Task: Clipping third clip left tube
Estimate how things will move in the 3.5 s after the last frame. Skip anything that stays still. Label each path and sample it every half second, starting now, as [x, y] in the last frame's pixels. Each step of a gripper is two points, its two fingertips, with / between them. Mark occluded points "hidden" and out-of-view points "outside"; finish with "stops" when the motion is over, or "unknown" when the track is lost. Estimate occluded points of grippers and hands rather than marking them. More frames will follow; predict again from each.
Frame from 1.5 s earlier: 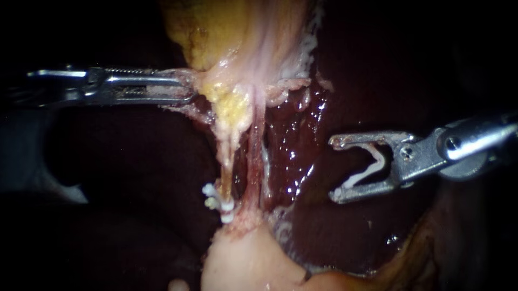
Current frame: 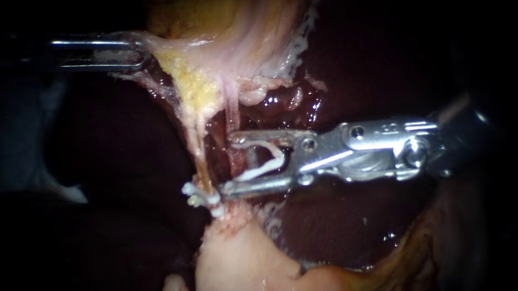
white surgical clip: [257, 162] [235, 154] [217, 153] [193, 155] [182, 154] [171, 154] [166, 155] [163, 157]
right gripper: [231, 139]/[221, 192] [209, 132]/[201, 180] [192, 133]/[185, 178] [168, 135]/[159, 179] [158, 135]/[145, 177] [148, 136]/[131, 174] [141, 143]/[132, 169] [136, 151]/[136, 162]

